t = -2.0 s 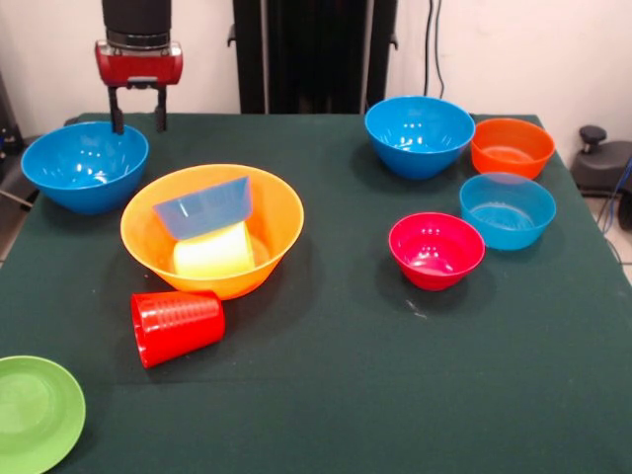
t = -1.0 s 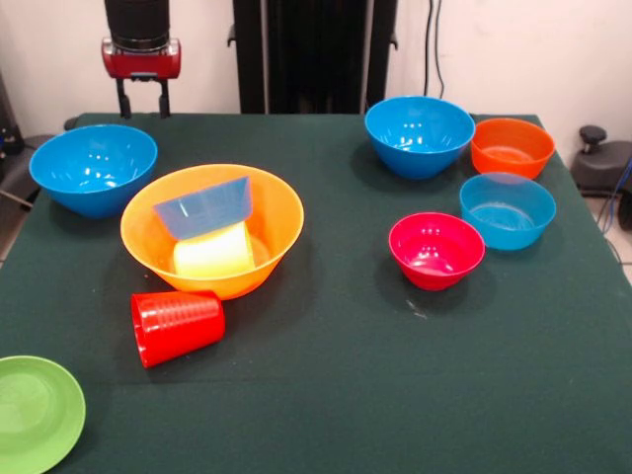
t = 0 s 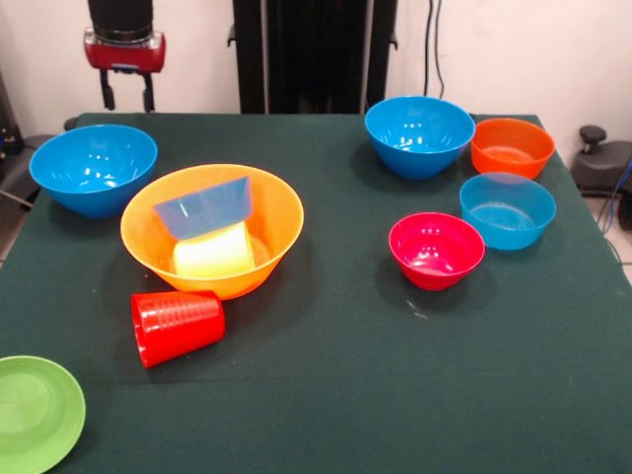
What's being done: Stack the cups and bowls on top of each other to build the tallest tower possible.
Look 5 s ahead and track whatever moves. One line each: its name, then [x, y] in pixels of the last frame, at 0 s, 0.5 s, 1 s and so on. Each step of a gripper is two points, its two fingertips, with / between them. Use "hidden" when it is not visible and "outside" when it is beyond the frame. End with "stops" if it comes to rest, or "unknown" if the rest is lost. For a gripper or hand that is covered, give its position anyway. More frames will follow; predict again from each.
blue plastic bowl: [94, 170] [94, 170] [94, 170] [96, 164] [98, 140] [95, 142] [89, 152] [86, 153] [82, 155] [83, 153] [99, 141]
robot gripper: [110, 110]/[150, 112] [96, 104]/[135, 108] [74, 113]/[116, 115] [52, 148]/[97, 148] [44, 179]/[88, 175] [41, 190]/[83, 186] [34, 199]/[78, 194] [34, 200]/[77, 195] [41, 201]/[55, 200] [42, 200]/[56, 199] [51, 172]/[65, 172]

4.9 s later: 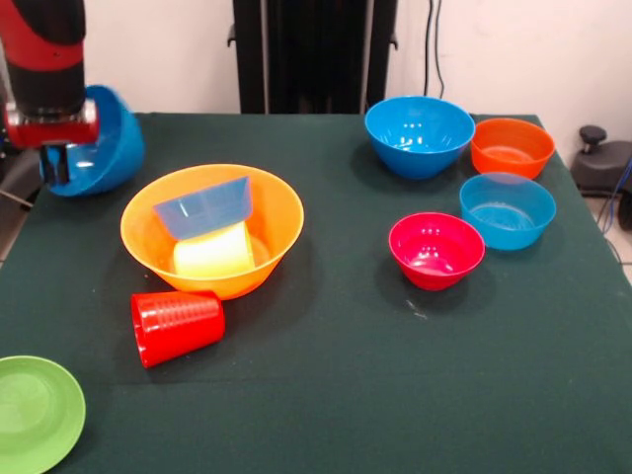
blue plastic bowl: [93, 140] [121, 145] [118, 146] [118, 146] [118, 146] [117, 145] [108, 141] stops
robot gripper: [50, 185]/[64, 184] [54, 122]/[69, 123] [43, 100]/[58, 100] [74, 128]/[88, 128] [96, 146]/[109, 147] [93, 137]/[105, 138] [84, 130]/[96, 131] [80, 127]/[93, 129] [76, 113]/[88, 115] [61, 71]/[74, 72] [58, 65]/[72, 67]

